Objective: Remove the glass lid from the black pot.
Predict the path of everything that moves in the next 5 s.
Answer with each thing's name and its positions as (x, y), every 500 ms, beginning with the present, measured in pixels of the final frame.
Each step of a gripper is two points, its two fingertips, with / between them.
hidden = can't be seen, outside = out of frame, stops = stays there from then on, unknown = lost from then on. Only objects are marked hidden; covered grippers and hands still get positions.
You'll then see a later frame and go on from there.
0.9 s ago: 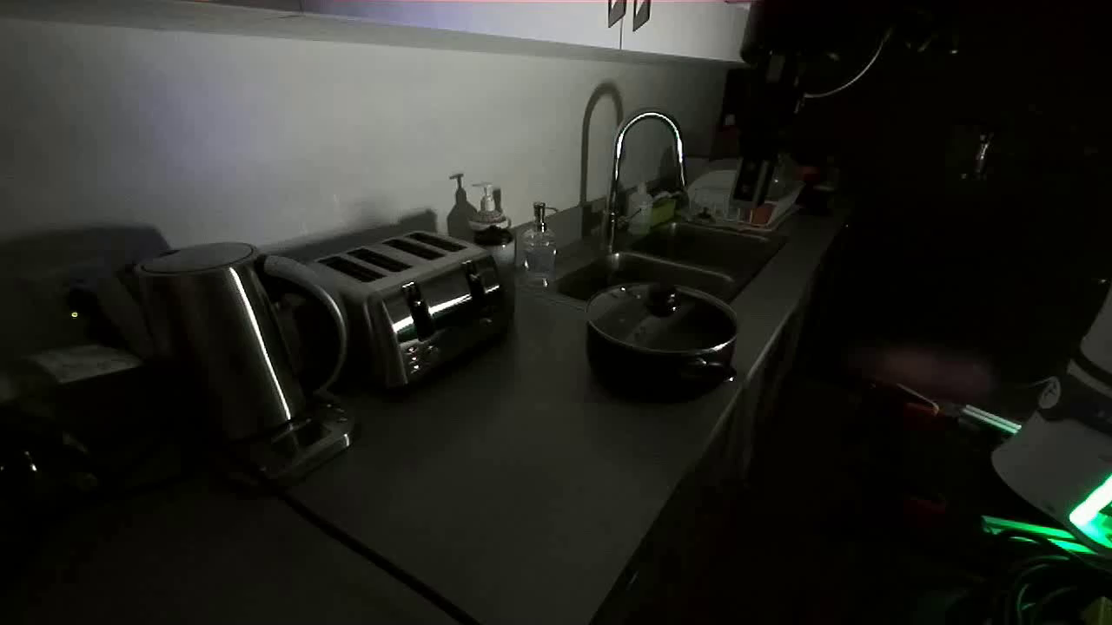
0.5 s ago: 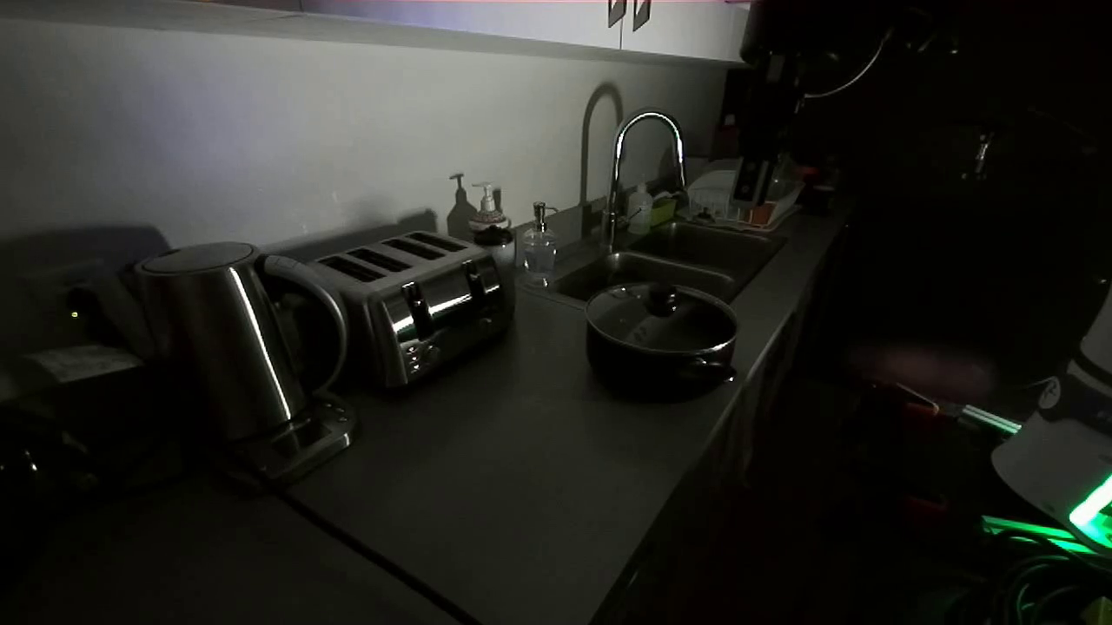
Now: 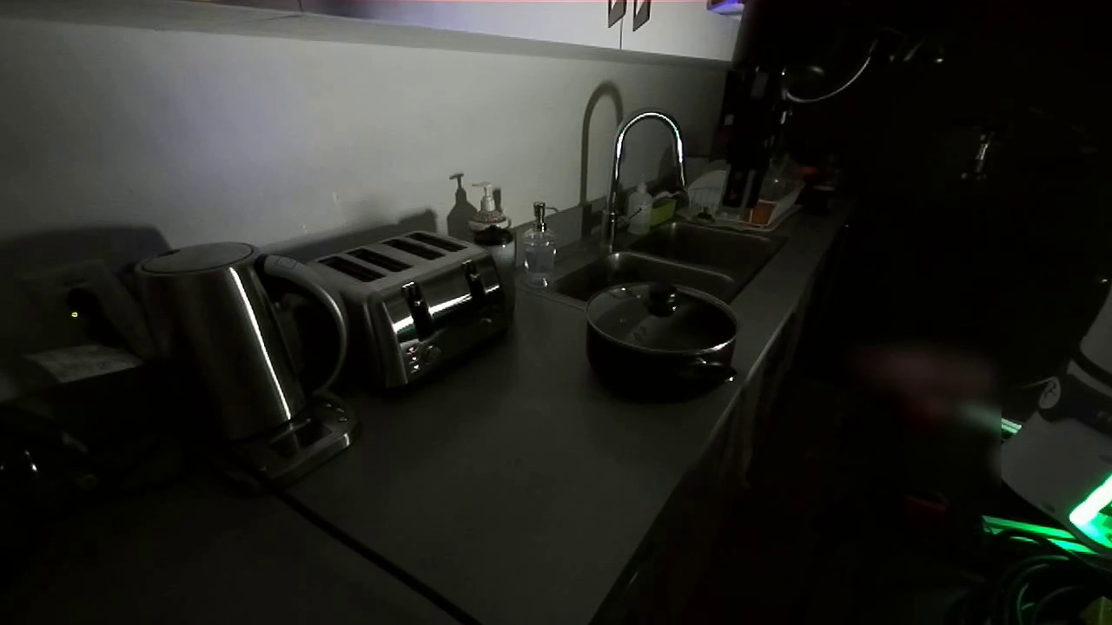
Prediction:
glass lid: (660, 316) (660, 316) (660, 316) (660, 316) (660, 316) (660, 316) (660, 316) (660, 314) (660, 297) (663, 279) (653, 289)
robot gripper: (728, 215)/(744, 207) (700, 215)/(721, 207) (680, 235)/(717, 223) (675, 261)/(719, 245) (667, 282)/(712, 266) (655, 297)/(699, 280) (651, 306)/(683, 293) (652, 306)/(672, 297) (656, 286)/(674, 280) (660, 265)/(677, 261) (650, 273)/(665, 269)

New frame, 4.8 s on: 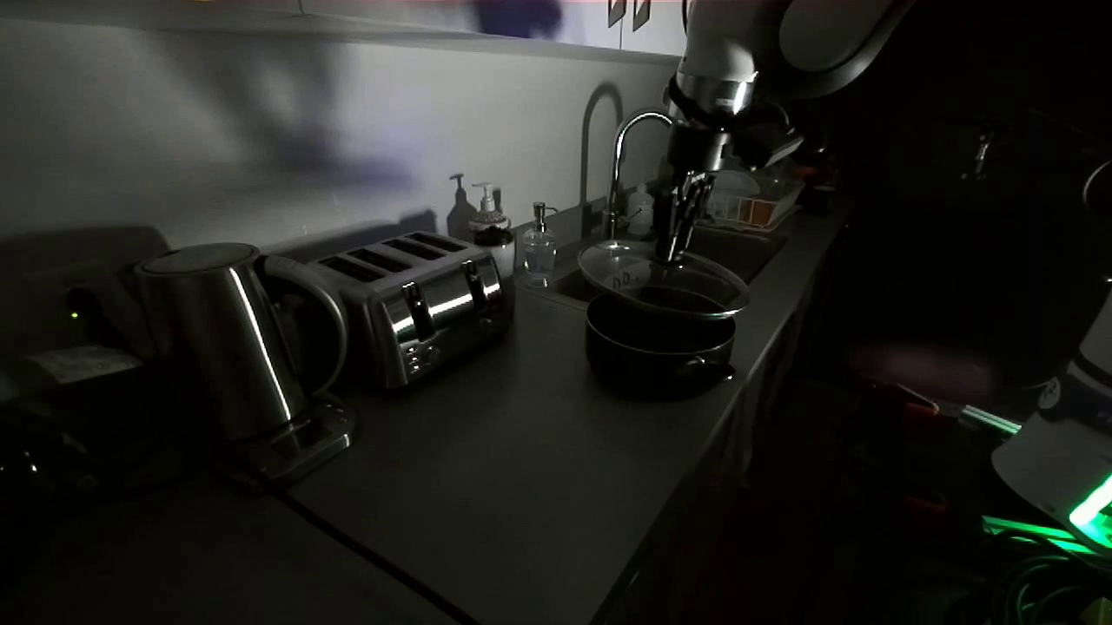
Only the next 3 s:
glass lid: (664, 279) (637, 302) (604, 337) (563, 389) (543, 422) (542, 437) (542, 443)
robot gripper: (662, 264)/(678, 260) (632, 287)/(646, 282) (597, 322)/(611, 316) (557, 376)/(569, 367) (538, 412)/(549, 402) (537, 430)/(549, 419) (535, 434)/(551, 424)

